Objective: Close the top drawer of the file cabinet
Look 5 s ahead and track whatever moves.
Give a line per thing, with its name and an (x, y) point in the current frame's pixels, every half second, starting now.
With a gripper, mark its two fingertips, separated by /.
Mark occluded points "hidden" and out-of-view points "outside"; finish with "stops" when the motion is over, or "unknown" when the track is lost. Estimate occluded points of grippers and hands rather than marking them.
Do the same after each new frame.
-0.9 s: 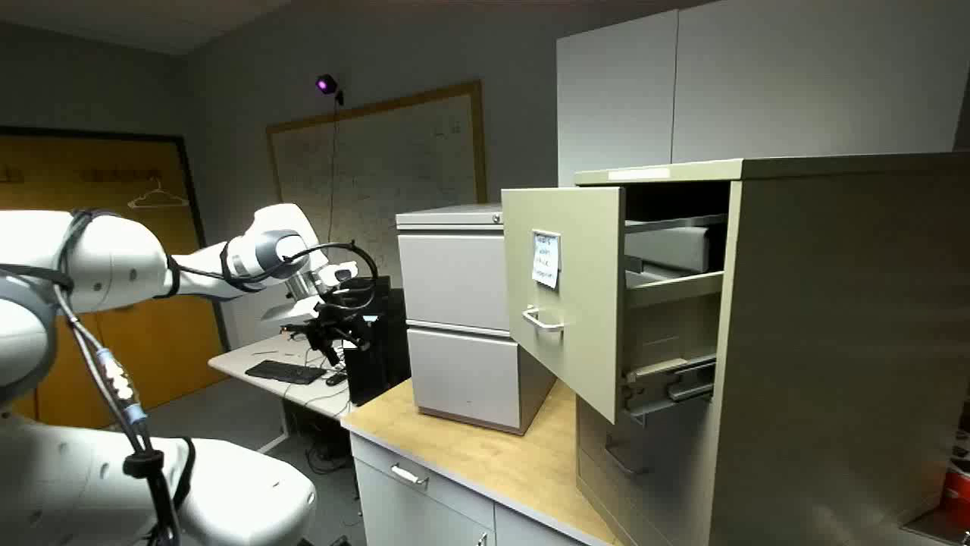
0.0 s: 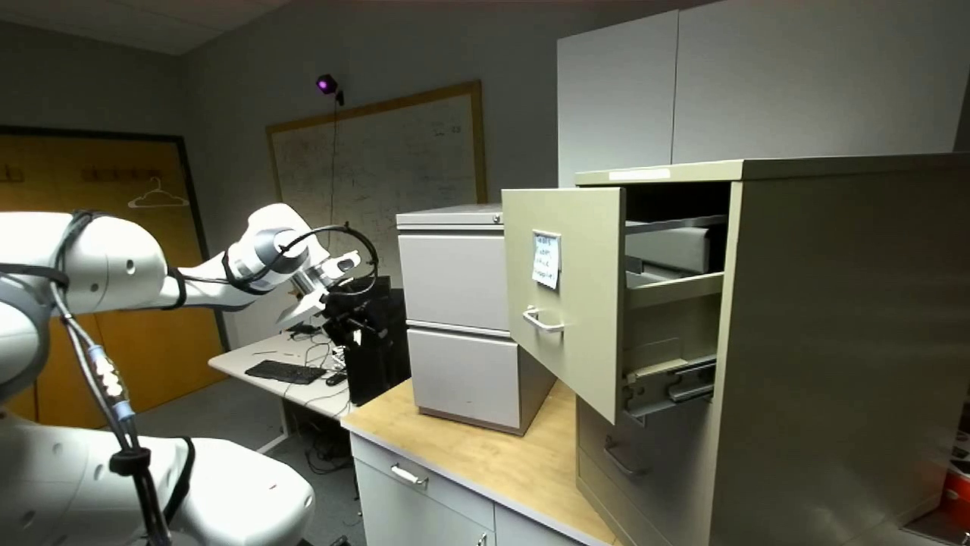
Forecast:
beige file cabinet drawer with note: (603, 294) (603, 294) (603, 294) (603, 294) (604, 294) (609, 294) (617, 292) (628, 290) (638, 287) (647, 284) (654, 282)
gripper: (387, 345)/(361, 354) (431, 315)/(423, 323) (467, 286)/(466, 286) (493, 281)/(493, 281) (518, 290)/(518, 290) (521, 290)/(521, 290) (535, 288)/(535, 288) (555, 293)/(555, 293) (565, 292)/(565, 292) (576, 290)/(576, 290) (586, 288)/(586, 289)

